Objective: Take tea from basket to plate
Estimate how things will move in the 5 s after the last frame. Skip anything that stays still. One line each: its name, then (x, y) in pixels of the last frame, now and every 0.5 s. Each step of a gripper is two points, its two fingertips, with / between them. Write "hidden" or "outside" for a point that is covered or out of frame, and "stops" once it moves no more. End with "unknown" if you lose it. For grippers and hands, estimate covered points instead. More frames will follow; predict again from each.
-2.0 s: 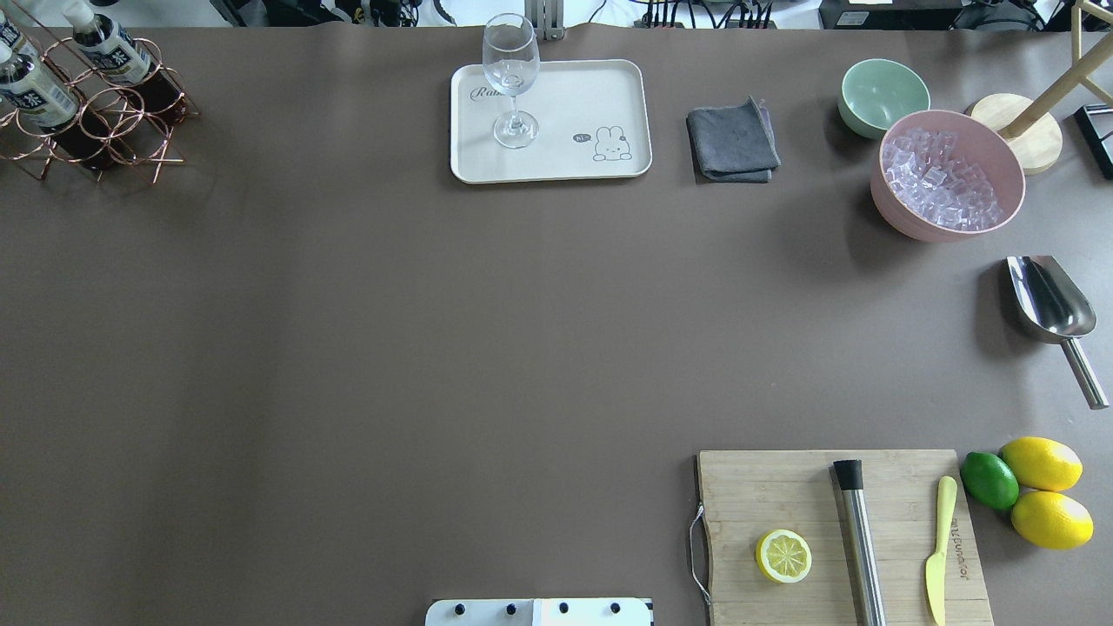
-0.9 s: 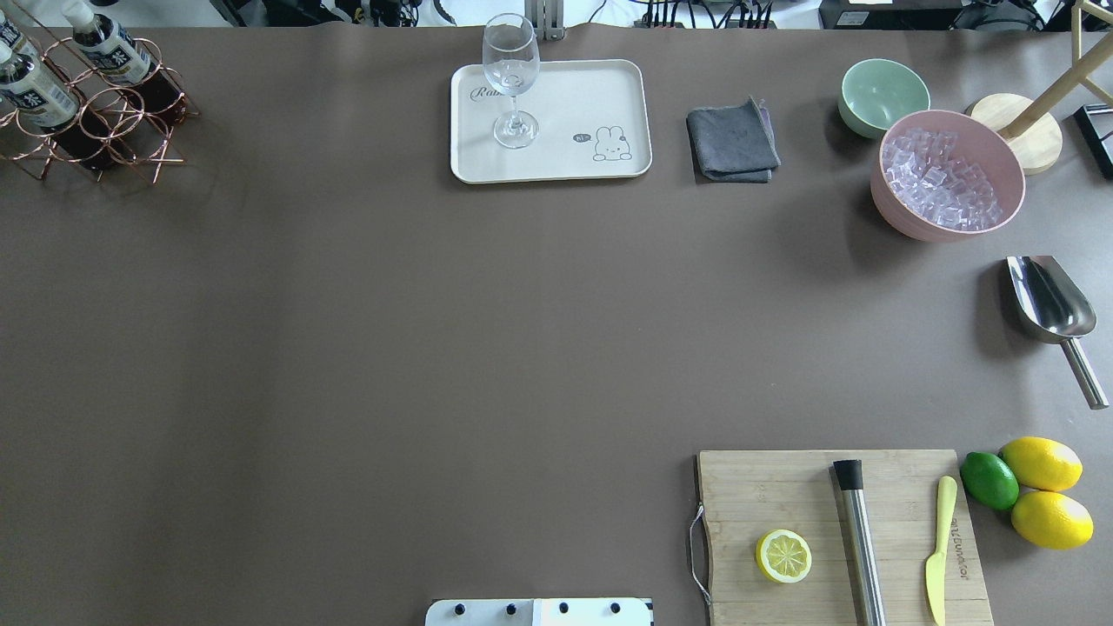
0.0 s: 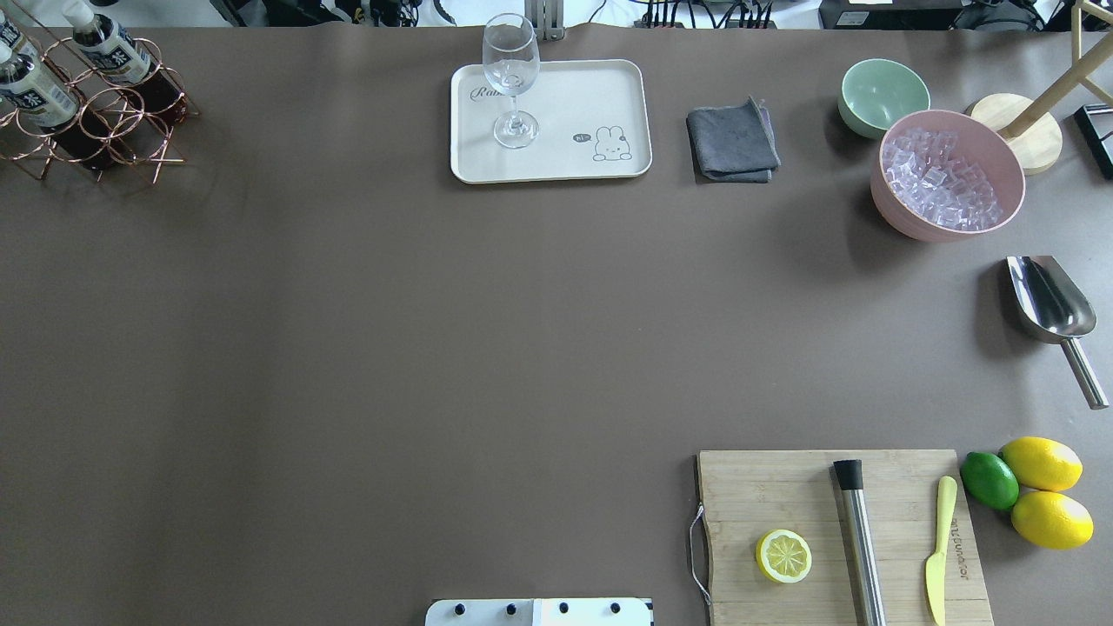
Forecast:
robot's right gripper: outside outside outside outside outside outside (1053, 238)/(1095, 216) (923, 211)/(950, 171) (821, 249)/(835, 198) (805, 244)/(811, 185) (784, 253)/(786, 186)

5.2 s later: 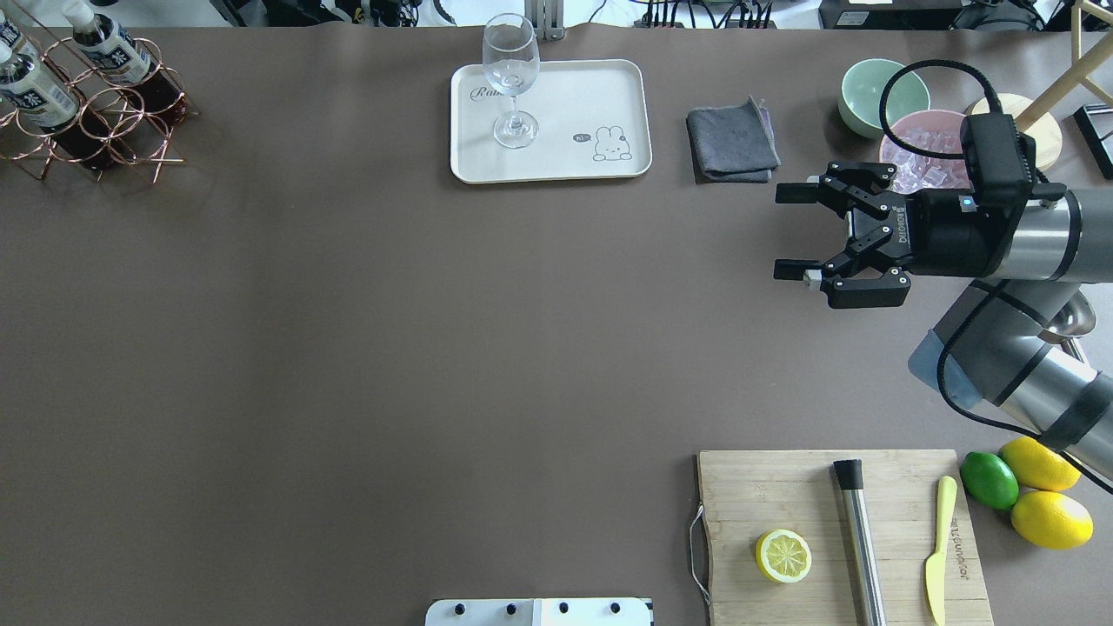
copper wire basket: (83, 101) (80, 102) (65, 105) (114, 134) (188, 193) (288, 224) (428, 295) (527, 330) (560, 360) stops
tea bottle with white cap: (127, 64) (124, 65) (110, 64) (173, 86) (266, 139) (363, 165) (492, 238) (589, 279) (617, 316) stops
tea bottle with white cap: (54, 108) (49, 108) (29, 107) (84, 137) (171, 200) (286, 240) (428, 316) (525, 358) (549, 392) stops
tea bottle with white cap: (17, 56) (15, 57) (2, 61) (42, 82) (112, 135) (201, 173) (340, 263) (443, 295) (474, 328) stops
robot's left gripper: outside outside outside outside (49, 17)/outside (198, 90)/(197, 66) (383, 179)/(380, 157) (513, 269)/(510, 247) (546, 291)/(543, 269) stops
robot's right gripper: (774, 263)/(775, 194) (760, 289)/(758, 220) (747, 310)/(745, 244) (738, 321)/(738, 258) (740, 331)/(740, 269) (750, 339)/(749, 277) (747, 349)/(746, 287) (748, 351)/(747, 289) (744, 351)/(743, 288) (737, 351)/(736, 288) (735, 355)/(733, 292)

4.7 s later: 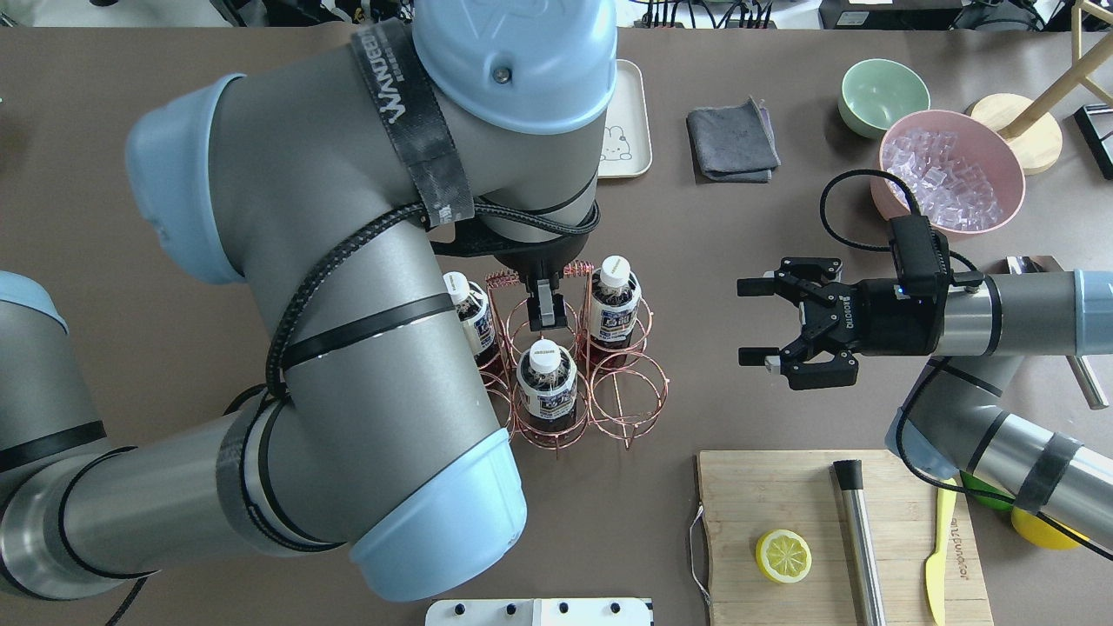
tea bottle with white cap: (612, 311) (612, 311) (612, 311) (612, 312) (612, 313) (612, 313) (612, 313) (613, 313) (615, 315) (613, 313) (640, 279)
tea bottle with white cap: (471, 323) (471, 323) (471, 323) (471, 324) (471, 325) (471, 325) (471, 325) (471, 325) (471, 324) (471, 310) (496, 313)
robot's right gripper: (736, 353)/(734, 290) (735, 356)/(733, 292) (734, 356)/(733, 293) (710, 337)/(709, 272) (665, 304)/(674, 233) (616, 298)/(631, 225) (590, 306)/(607, 235) (579, 294)/(588, 260) (585, 293)/(592, 265) (564, 282)/(573, 253) (589, 230)/(599, 202)

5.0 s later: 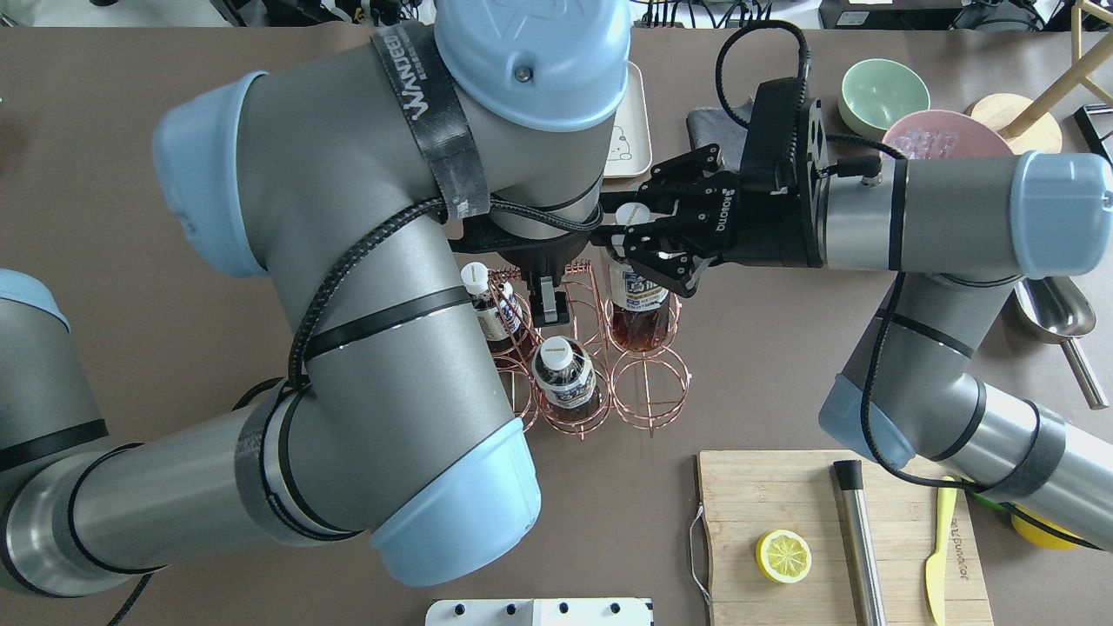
copper wire basket: (572, 346) (561, 322) (536, 273) (457, 227) (331, 181) (201, 146) (125, 162) (105, 127) (110, 110) stops
tea bottle with white cap: (638, 282) (656, 203) (653, 107) (648, 61) (634, 74) (617, 101) stops
tea bottle with white cap: (567, 381) (556, 354) (530, 303) (449, 254) (317, 205) (177, 167) (93, 172) (69, 136) (77, 123) stops
tea bottle with white cap: (496, 313) (481, 289) (448, 241) (367, 197) (241, 142) (116, 90) (57, 102) (39, 74) (47, 63) stops
robot's left gripper: (541, 286)/(538, 264) (540, 284)/(537, 262) (511, 221)/(507, 199) (413, 119)/(409, 97) (211, 56)/(208, 35) (35, 10)/outside outside outside outside outside outside
robot's right gripper: (586, 233)/(597, 205) (640, 153)/(651, 126) (633, 38)/(648, 15) outside (595, 16)/(613, 1) (596, 46)/(614, 32) (601, 51)/(618, 38) (600, 47)/(618, 34) (580, 60)/(625, 27) (590, 49)/(638, 6) (627, 83)/(667, 34)

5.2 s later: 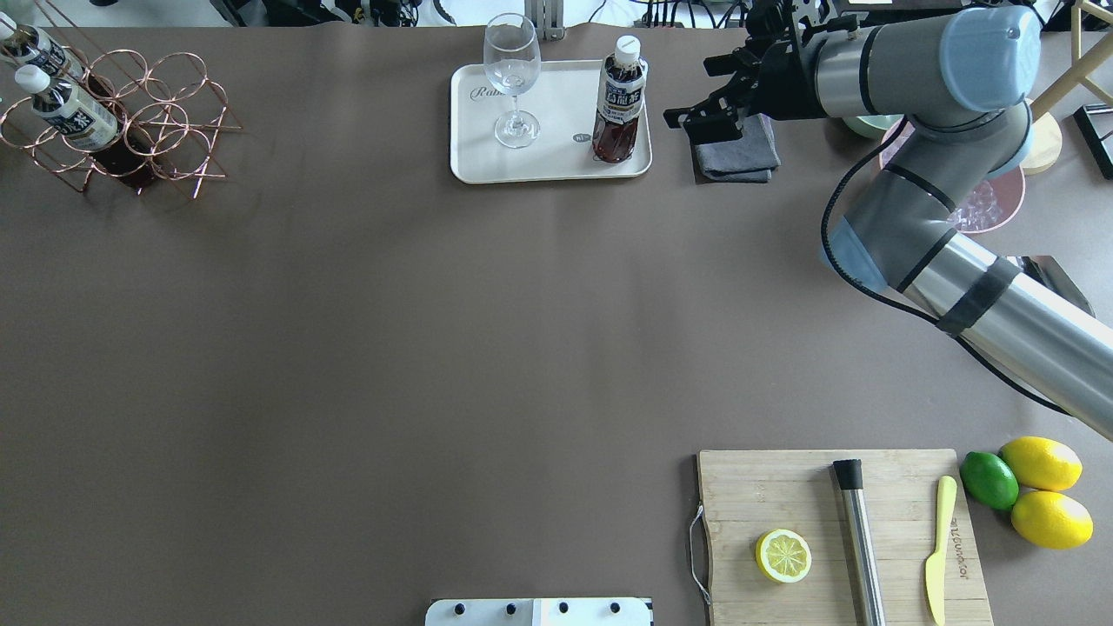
robot's right gripper: (667, 118)/(704, 72) (765, 190)/(807, 154) (847, 232)/(889, 198) (940, 223)/(988, 188) (1012, 242)/(1084, 245) outside outside outside outside outside outside

